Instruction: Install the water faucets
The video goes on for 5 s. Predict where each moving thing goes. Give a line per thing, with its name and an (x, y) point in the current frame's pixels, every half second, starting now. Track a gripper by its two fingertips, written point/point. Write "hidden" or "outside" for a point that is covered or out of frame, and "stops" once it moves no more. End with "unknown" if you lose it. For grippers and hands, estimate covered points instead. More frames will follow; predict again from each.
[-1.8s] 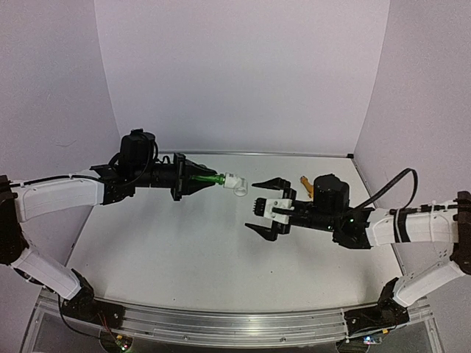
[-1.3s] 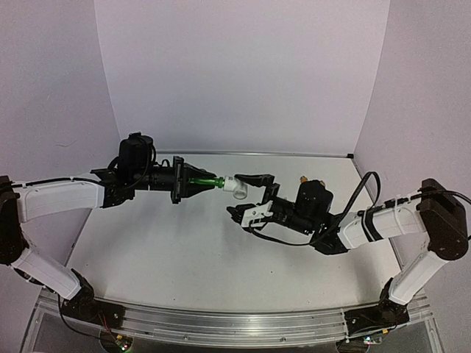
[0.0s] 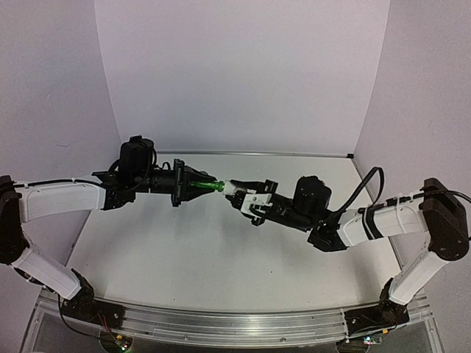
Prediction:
green faucet: (207, 185) (212, 183) (208, 160) (189, 167) (174, 182) (187, 167) (201, 152) (205, 166) (208, 178) (208, 181) (207, 176)
white pipe elbow: (235, 190) (239, 193) (235, 182) (224, 176) (216, 181) (223, 177) (230, 168) (233, 180) (234, 191) stops
left gripper: (216, 179)/(215, 190) (222, 182)/(220, 193) (220, 165)/(215, 174) (204, 165)/(201, 176) (191, 173)/(190, 189) (201, 165)/(201, 177) (212, 154)/(211, 163) (215, 166)/(213, 177) (217, 177)/(215, 188) (216, 180)/(214, 191) (215, 178)/(213, 186)
right gripper: (225, 196)/(230, 181) (230, 198)/(237, 184) (231, 179)/(237, 169) (218, 165)/(231, 173) (218, 152)/(229, 175) (247, 144)/(251, 166) (261, 161)/(272, 161) (244, 196)/(257, 168) (229, 210)/(239, 178) (224, 204)/(231, 183) (222, 199)/(229, 183)

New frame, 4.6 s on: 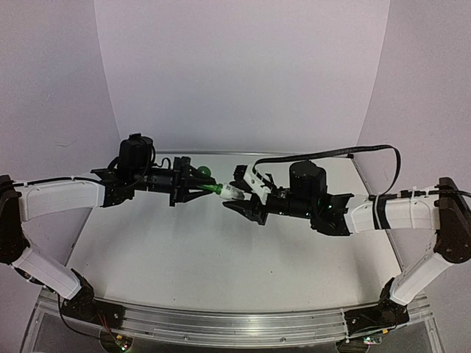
green faucet: (208, 182) (207, 175) (206, 166) (191, 151) (189, 162) (193, 159) (199, 147) (164, 164) (147, 167) (144, 180) (141, 189)
white pipe elbow: (233, 193) (231, 193) (230, 191) (227, 169) (227, 169) (227, 166) (227, 162) (184, 172) (166, 172) (162, 177) (158, 182)
left gripper: (216, 181)/(213, 192) (215, 178)/(213, 185) (214, 173)/(212, 178) (208, 153)/(204, 167) (205, 158)/(203, 172) (207, 156)/(205, 167) (211, 151)/(208, 157) (172, 164)/(170, 171) (156, 167)/(153, 174) (151, 173)/(150, 185) (141, 178)/(138, 198)
right gripper: (223, 203)/(230, 183) (222, 199)/(229, 183) (221, 193)/(230, 182) (222, 163)/(234, 177) (220, 156)/(227, 177) (236, 156)/(245, 168) (264, 162)/(278, 153) (273, 180)/(285, 170) (278, 183)/(290, 173) stops

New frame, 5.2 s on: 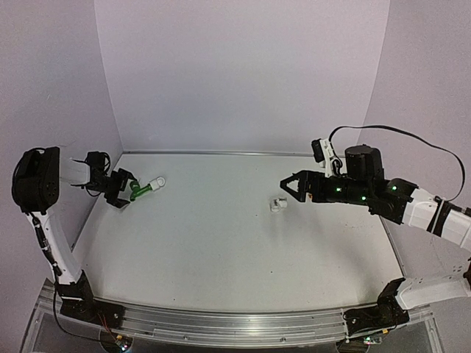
white pipe elbow: (278, 204) (278, 204) (278, 204) hidden hidden hidden hidden (243, 229) (218, 229) (204, 229) (204, 229)
left gripper: (136, 179)/(130, 202) (135, 159)/(121, 183) (137, 126)/(125, 145) (144, 137)/(130, 152) (148, 146)/(132, 158) (148, 150)/(131, 161) (148, 150)/(131, 162) stops
right gripper: (280, 183)/(292, 174) (293, 193)/(306, 185) (290, 210)/(302, 203) (275, 207)/(294, 204) (266, 206)/(289, 205) (268, 207)/(287, 206) (260, 214)/(272, 215) (237, 229)/(244, 235) (211, 228)/(216, 236) (196, 228)/(201, 238) (207, 231)/(214, 241)

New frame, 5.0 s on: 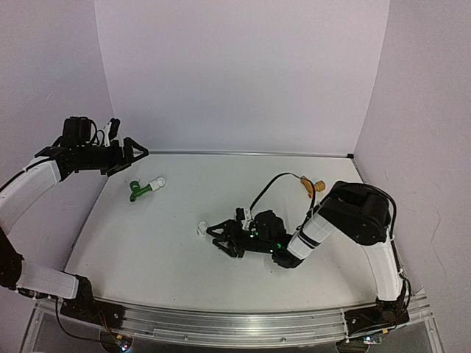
orange faucet: (312, 187) (312, 187) (312, 187) (312, 187) hidden hidden (312, 187) (312, 187) (312, 187) (304, 189) (295, 192)
left gripper: (149, 152)/(132, 165) (149, 153)/(132, 165) (149, 153)/(132, 165) (150, 154)/(132, 166) (150, 154)/(132, 166) (150, 154)/(133, 166) (150, 154)/(134, 167) (152, 158)/(135, 170) (154, 161)/(137, 172) (213, 187)/(193, 185) (273, 213)/(250, 198)
right gripper: (206, 231)/(213, 241) (219, 235)/(231, 238) (240, 232)/(251, 234) (230, 221)/(242, 224) (293, 197)/(311, 200) (298, 189)/(317, 192) (302, 184)/(320, 185) (301, 183)/(314, 183) (300, 182)/(308, 180) (297, 177)/(304, 181) (294, 172)/(300, 183)

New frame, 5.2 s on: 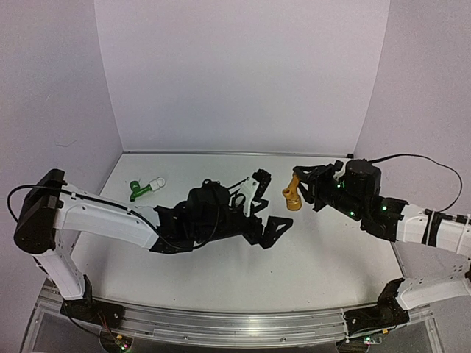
orange faucet: (292, 193) (289, 197) (282, 200) (246, 201) (243, 220) (242, 223) (246, 217) (252, 209) (257, 201) (254, 194) (243, 188)
left gripper: (293, 221)/(269, 202) (297, 193)/(282, 184) (288, 193)/(281, 190) (252, 193)/(249, 189) (250, 211)/(247, 207) (249, 215)/(247, 211) (238, 213)/(240, 201) (223, 210)/(230, 188) (208, 206)/(220, 176) (214, 207)/(228, 167) (233, 213)/(241, 170)
right gripper: (293, 170)/(298, 183) (286, 174)/(292, 187) (281, 168)/(291, 190) (274, 199)/(292, 180) (262, 228)/(270, 207) (255, 221)/(258, 208) (254, 220)/(258, 211) (254, 219)/(260, 215) (253, 219)/(262, 219) (249, 215)/(259, 218) (238, 209)/(248, 212)

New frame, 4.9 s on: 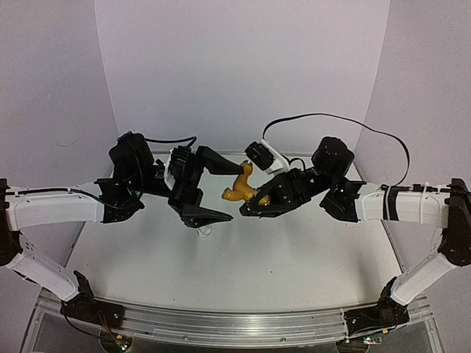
orange faucet: (245, 188) (236, 188) (238, 188) (241, 188) (240, 186) (233, 183) (232, 187) (232, 191) (237, 189) (237, 182) (239, 175)
left gripper: (233, 218)/(244, 170) (232, 196)/(228, 169) (233, 181)/(229, 174) (237, 187)/(235, 184) (237, 190)/(235, 189) (231, 185)/(228, 190) (232, 185)/(228, 194) (225, 181)/(216, 189) (211, 189)/(212, 172) (225, 203)/(224, 188) (227, 195)/(224, 185)
right gripper: (240, 210)/(249, 213) (231, 208)/(242, 211) (234, 207)/(240, 206) (236, 207)/(241, 205) (235, 208)/(241, 205) (230, 212)/(236, 206) (225, 198)/(234, 187) (226, 199)/(234, 191) (236, 192)/(233, 198) (238, 185)/(233, 192) (240, 179)/(234, 186)

